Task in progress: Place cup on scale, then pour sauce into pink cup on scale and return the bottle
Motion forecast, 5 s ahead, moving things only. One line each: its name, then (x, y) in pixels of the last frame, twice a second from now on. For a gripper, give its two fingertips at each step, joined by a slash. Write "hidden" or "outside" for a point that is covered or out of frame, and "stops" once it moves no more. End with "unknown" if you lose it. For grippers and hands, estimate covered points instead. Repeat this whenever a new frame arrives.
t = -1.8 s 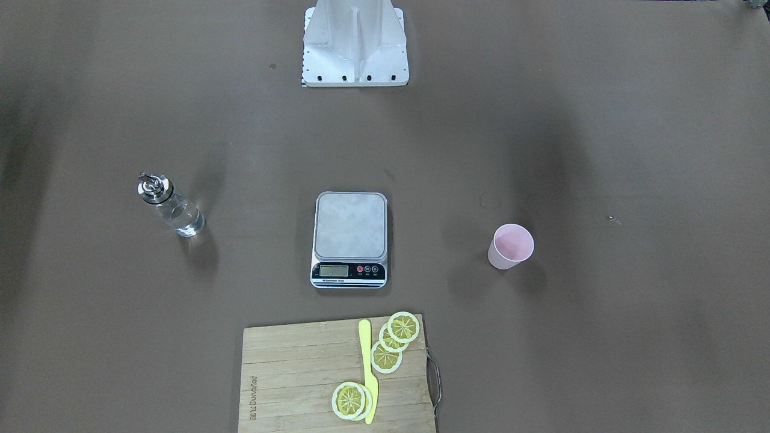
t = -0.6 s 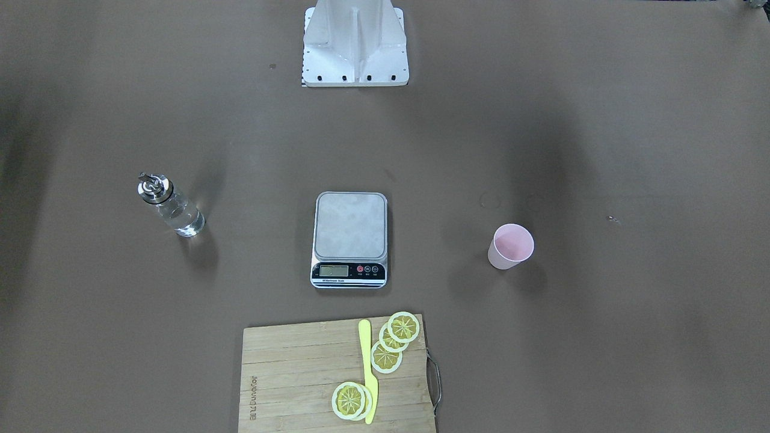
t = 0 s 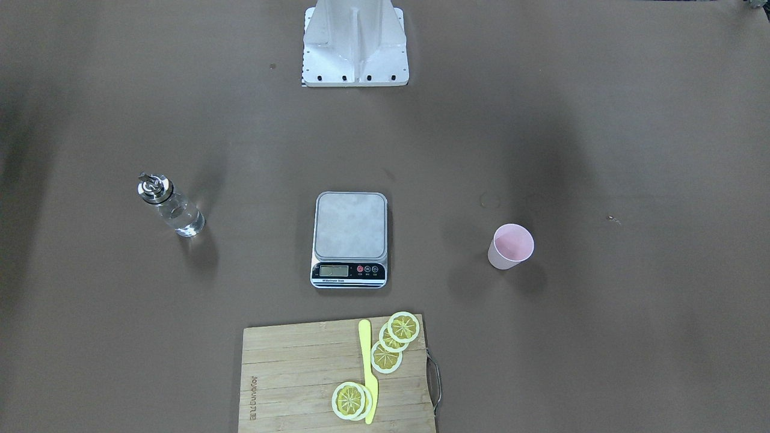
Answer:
pink plastic cup: (510, 247) (510, 247) (510, 247) (510, 247) (510, 247) (510, 247) (510, 247) (510, 247) (491, 242) (454, 232) (418, 222)
robot's left gripper: outside outside outside (728, 222)/(682, 226) (620, 223)/(577, 228) (569, 238)/(528, 244) (558, 245)/(522, 250) (542, 241)/(510, 244) (524, 242)/(523, 242) (528, 234)/(527, 234) (438, 212)/(437, 213)

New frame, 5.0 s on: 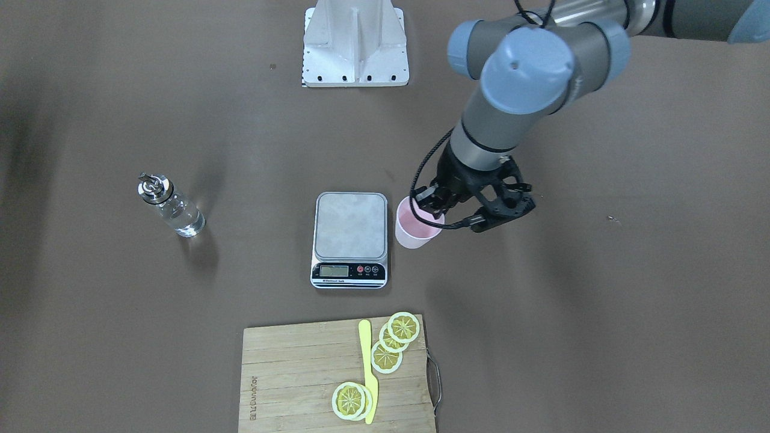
pink plastic cup: (419, 223) (378, 219) (351, 216) stops
robot's left gripper: (441, 212)/(440, 213) (384, 212)/(383, 212) (371, 207)/(370, 207) (375, 204)/(363, 208) (396, 188)/(354, 199) (466, 180)/(422, 191) (496, 180)/(451, 192) (511, 180)/(464, 191) (519, 182)/(473, 193) stops
robot's right gripper: outside outside outside outside outside outside (70, 158)/(3, 180) (100, 121)/(38, 141) (110, 112)/(56, 133) (133, 115)/(82, 135) (150, 128)/(99, 143)

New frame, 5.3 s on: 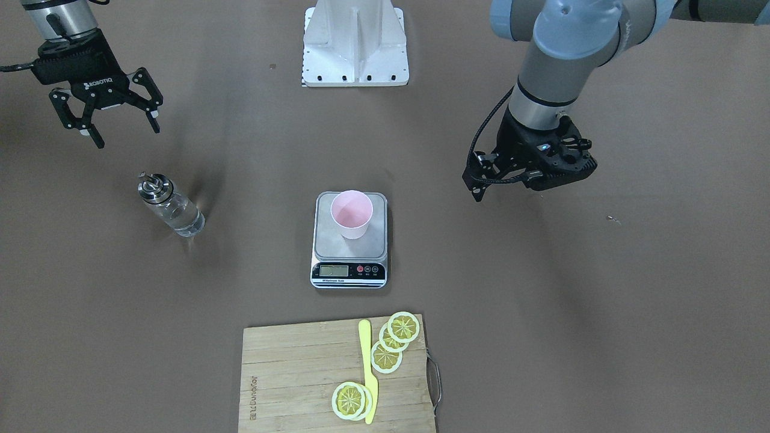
robot's right gripper: (156, 133)/(105, 146) (165, 151)/(117, 165) (176, 160)/(128, 173) (192, 174)/(146, 186) (189, 185)/(143, 198) (192, 188)/(145, 201) (195, 192)/(149, 204) (195, 194)/(149, 207) (200, 200)/(154, 212) (196, 206)/(160, 216) (187, 208)/(152, 219)

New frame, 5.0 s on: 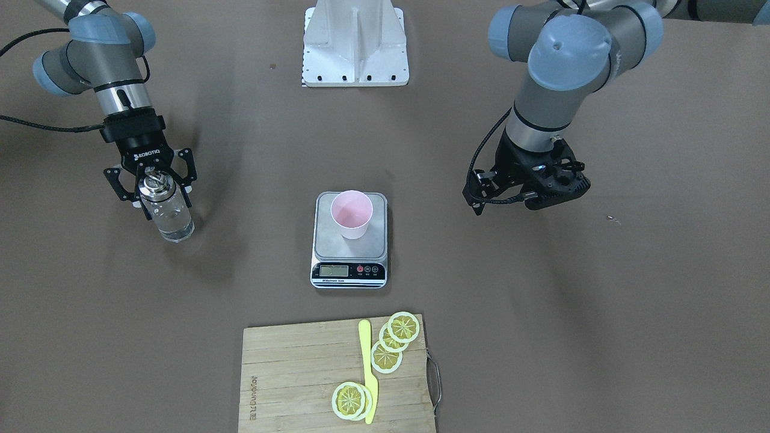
clear glass bottle with metal spout: (167, 207) (194, 206) (221, 205) (233, 210) (230, 221) (238, 228) (248, 234) (257, 238) (262, 239) stops
robot's left gripper: (522, 197)/(478, 209) (523, 198)/(478, 209) (540, 204)/(493, 212) (590, 215)/(540, 220) (612, 222)/(562, 227) (621, 225)/(571, 230) (624, 229)/(574, 235) (628, 235)/(580, 240) stops
robot's right gripper: (187, 208)/(152, 219) (203, 210)/(166, 221) (236, 216)/(198, 221) (250, 212)/(215, 212) (238, 227)/(209, 223) (246, 240)/(222, 235) (253, 245)/(233, 240) (255, 247)/(238, 242) (258, 250)/(245, 242) (263, 248)/(253, 239) (260, 247)/(253, 237)

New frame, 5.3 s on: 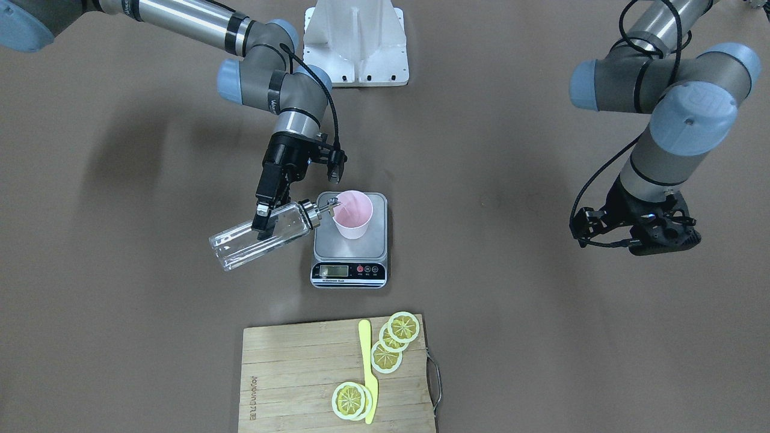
clear glass bottle with metal spout: (266, 235) (271, 231) (268, 234) (236, 231) (204, 230) (174, 236) (152, 247) (130, 258) (113, 266) stops
robot's right gripper: (260, 245)/(253, 235) (266, 242)/(257, 231) (272, 245)/(253, 237) (256, 239)/(225, 237) (212, 240)/(173, 241) (158, 250)/(118, 252) (137, 258)/(98, 260) (137, 263)/(100, 264) (134, 269)/(99, 270) stops

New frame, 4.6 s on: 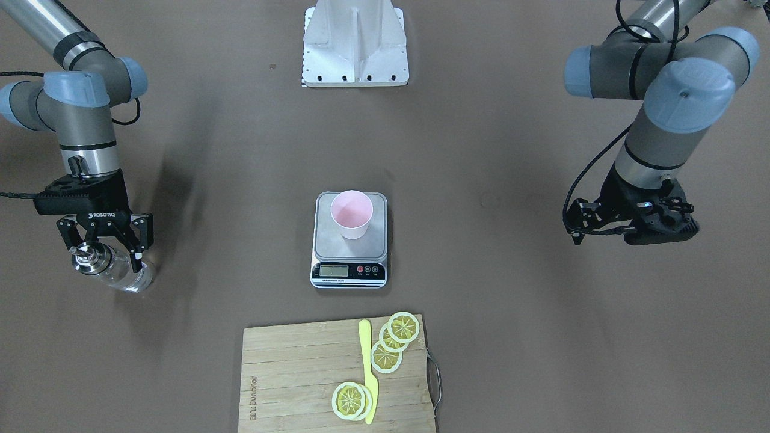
robot's left gripper: (627, 235)/(577, 239) (628, 235)/(577, 240) (628, 235)/(577, 240) (628, 236)/(577, 240) (628, 235)/(577, 240) (629, 235)/(578, 240) (631, 235)/(580, 239) (647, 234)/(597, 239) (762, 220)/(709, 220) outside outside
robot's right gripper: (134, 270)/(99, 271) (134, 270)/(98, 271) (137, 269)/(95, 270) (137, 262)/(86, 263) (130, 225)/(79, 228) (94, 173)/(40, 179) outside outside outside outside outside

